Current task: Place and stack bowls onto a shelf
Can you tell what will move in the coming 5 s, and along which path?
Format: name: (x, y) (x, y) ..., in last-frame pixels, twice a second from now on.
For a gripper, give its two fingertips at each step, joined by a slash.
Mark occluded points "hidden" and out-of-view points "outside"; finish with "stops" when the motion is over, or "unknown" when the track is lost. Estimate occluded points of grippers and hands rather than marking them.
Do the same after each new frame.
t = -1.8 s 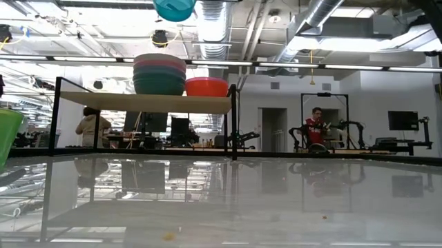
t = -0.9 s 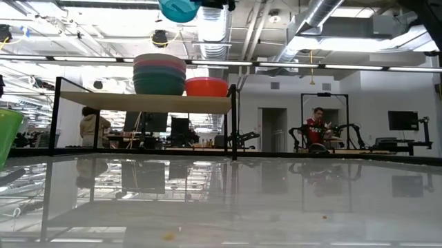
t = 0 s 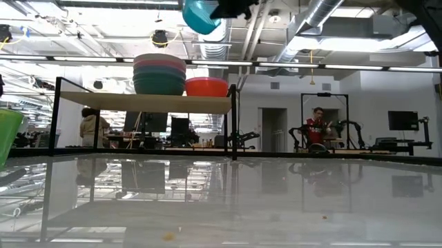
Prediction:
translucent blue bowl: (202, 16) (206, 56) (208, 61) (209, 67) (211, 72) (209, 80) (207, 84) stops
lime green bowl: (6, 136) (6, 136) (6, 136) (6, 136) (6, 136) (6, 136) (6, 136) (6, 136) (7, 138) (11, 146) (11, 146)
robot's left gripper: outside outside outside outside outside outside (90, 15)/outside (26, 51)/(15, 16) outside outside outside
robot's right gripper: (211, 19)/(211, 19) (215, 60)/(216, 61) (217, 75)/(218, 75) (219, 78)/(219, 78) (219, 78)/(219, 78) (215, 74)/(216, 75) (221, 50)/(223, 52) (233, 51)/(235, 53) (238, 54)/(239, 55) stops

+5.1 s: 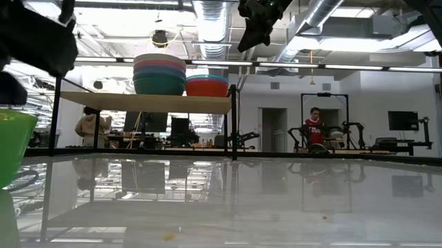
lime green bowl: (11, 146) (99, 76) hidden hidden hidden hidden hidden hidden hidden hidden (207, 66)
robot's left gripper: outside (67, 98)/(67, 98) (157, 8)/(157, 8) outside outside outside outside outside outside outside outside
robot's right gripper: (238, 52)/(239, 54) (243, 49)/(244, 51) outside/(236, 2) outside outside outside outside outside outside (216, 55)/(216, 55) (222, 73)/(222, 73)

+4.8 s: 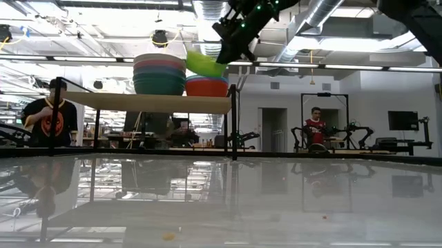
lime green bowl: (206, 65) (210, 67) (211, 71) (208, 77) (207, 81) stops
robot's left gripper: outside outside outside outside outside outside outside (101, 0)/outside (99, 24)/(96, 3) (96, 42)/(92, 25) (99, 62)/(90, 40)
robot's right gripper: (216, 69)/(216, 69) (222, 74)/(222, 74) (222, 73)/(222, 74) (217, 81)/(217, 82) (213, 66)/(219, 71) outside outside (350, 3)/(348, 15) (352, 17)/(348, 30) (342, 35)/(338, 47) (342, 34)/(338, 47)

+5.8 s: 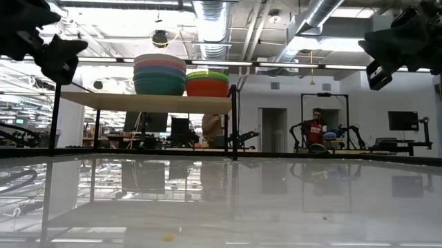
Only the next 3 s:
robot's left gripper: (84, 43)/(59, 19) (71, 46)/(39, 19) (77, 55)/(49, 31) stops
robot's right gripper: (358, 45)/(353, 51) (361, 60)/(356, 68) stops

